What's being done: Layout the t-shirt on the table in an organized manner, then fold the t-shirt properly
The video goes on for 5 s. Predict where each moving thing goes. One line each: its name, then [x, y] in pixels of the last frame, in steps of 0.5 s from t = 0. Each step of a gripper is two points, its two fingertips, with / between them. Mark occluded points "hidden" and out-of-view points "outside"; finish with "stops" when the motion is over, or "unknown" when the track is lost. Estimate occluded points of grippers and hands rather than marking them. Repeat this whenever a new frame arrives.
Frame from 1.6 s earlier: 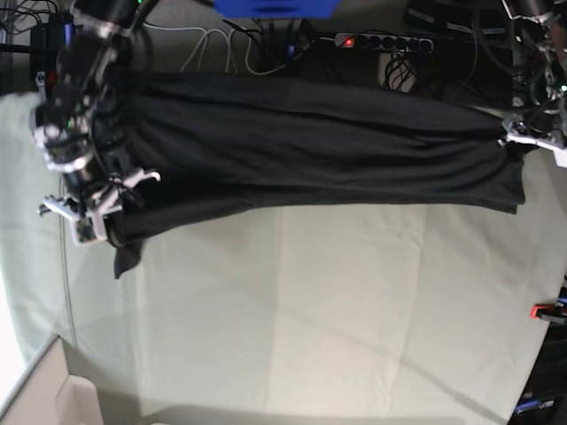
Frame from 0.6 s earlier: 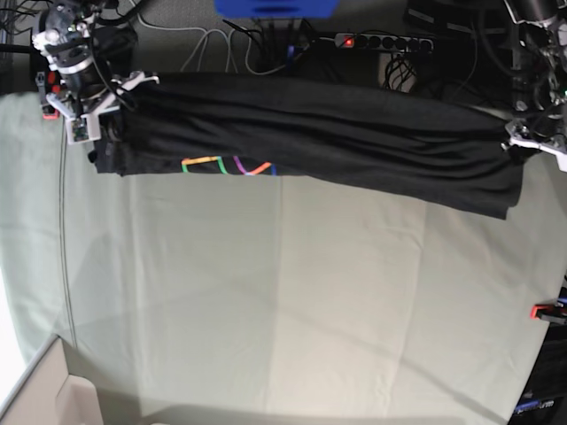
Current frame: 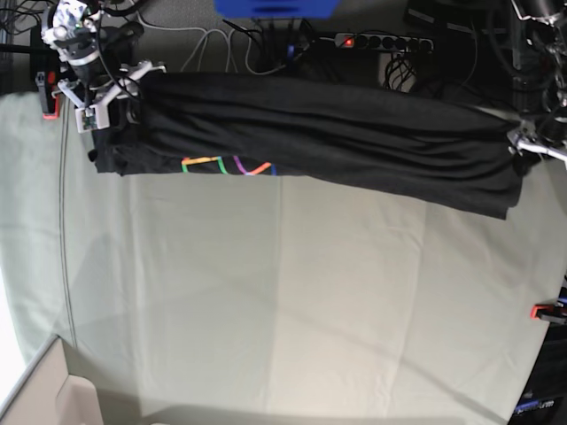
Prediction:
black t-shirt: [315, 137] [308, 139] [302, 140] [291, 140] [263, 133] [255, 131] [253, 131] [253, 131] [256, 132] [260, 134] [271, 144]
robot's left gripper: [543, 158]/[520, 171] [527, 156]/[504, 169] [505, 167]/[503, 168] [421, 205]/[417, 205] [311, 159]/[308, 156] [283, 121]/[281, 118] [296, 136]/[270, 106] [317, 158]/[286, 126] [384, 166]/[350, 143] [386, 178]/[352, 160] [392, 181]/[358, 164]
robot's right gripper: [137, 117]/[118, 119] [136, 116]/[118, 119] [136, 117]/[118, 120] [136, 119]/[117, 122] [136, 119]/[118, 122] [136, 119]/[118, 121] [125, 130]/[95, 134] [109, 137]/[77, 135] [128, 132]/[97, 132] [141, 137]/[136, 137] [107, 168]/[102, 169]

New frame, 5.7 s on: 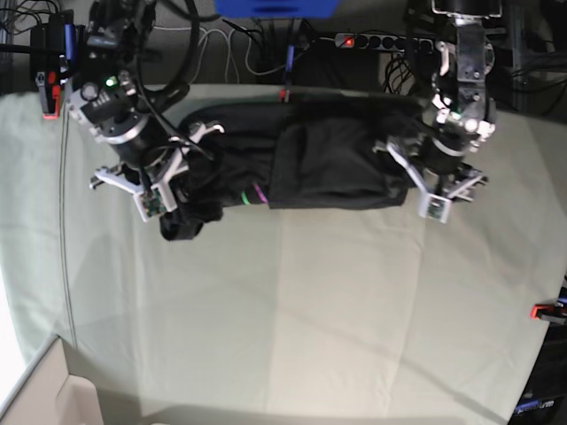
black t-shirt: [289, 159] [301, 159] [314, 158] [328, 156] [341, 154] [344, 153] [344, 153] [344, 152] [345, 152] [347, 153] [351, 154]
robot's left gripper: [431, 203]/[393, 192] [446, 209]/[407, 200] [432, 226]/[391, 212] [549, 188]/[511, 190] [547, 167]/[509, 169] [543, 164]/[506, 165] [543, 171]/[506, 173] [508, 163]/[471, 162] [501, 169]/[463, 167] [440, 164]/[397, 156] [422, 170]/[389, 166]
robot's right gripper: [185, 197]/[179, 200] [216, 200]/[210, 202] [253, 197]/[247, 199] [335, 190]/[329, 193] [377, 181]/[372, 184] [443, 178]/[412, 202] [372, 151]/[340, 169] [424, 159]/[396, 181] [325, 212]/[293, 229] [287, 211]/[255, 225] [280, 209]/[248, 222]

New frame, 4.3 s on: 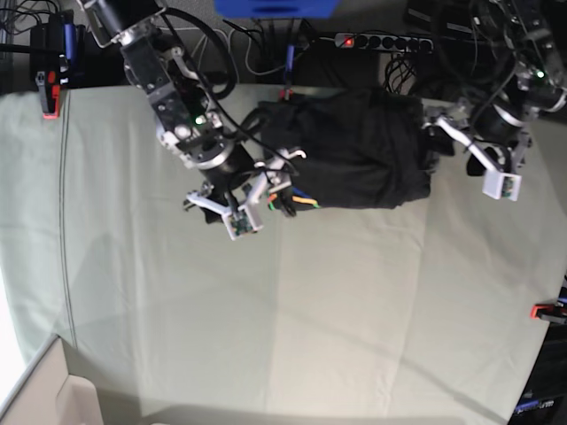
black t-shirt: [346, 152] [349, 153] [353, 154] [355, 155] [349, 153] [343, 151] [343, 151] [331, 180] [304, 201] [280, 205] [284, 211]
robot's left gripper: [466, 170]/[424, 164] [425, 160]/[385, 155] [407, 184]/[404, 183] [420, 179]/[417, 179] [454, 175]/[414, 176] [424, 163]/[380, 163] [412, 163]/[389, 163] [400, 204]/[393, 204] [278, 257]/[273, 249] [254, 259]/[251, 250] [266, 271]/[259, 256]
robot's right gripper: [288, 214]/[255, 227] [284, 210]/[251, 223] [279, 208]/[247, 222] [273, 207]/[241, 221] [273, 207]/[241, 221] [274, 207]/[242, 221] [273, 207]/[241, 221] [222, 218]/[190, 228] [102, 212]/[72, 208] [86, 197]/[56, 192] [90, 201]/[60, 196]

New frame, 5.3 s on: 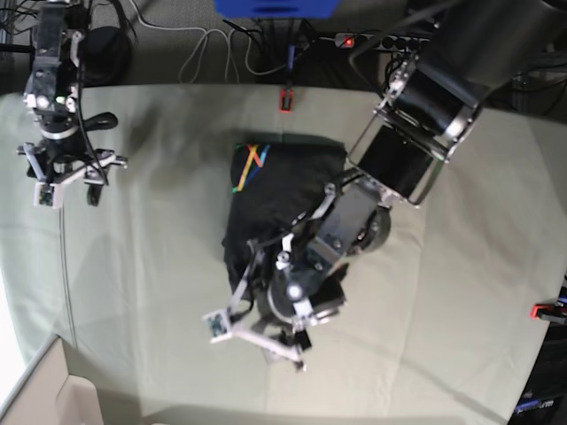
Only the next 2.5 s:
robot's left gripper: [269, 332]/[254, 293] [340, 294]/[324, 254] [471, 217]/[470, 216] [447, 90]/[447, 90] [405, 44]/[405, 44] [396, 46]/[396, 46]
robot's right gripper: [93, 201]/[63, 196] [106, 211]/[74, 210] [62, 154]/[61, 153] [153, 66]/[151, 66] [235, 18]/[234, 18] [229, 14]/[228, 13]

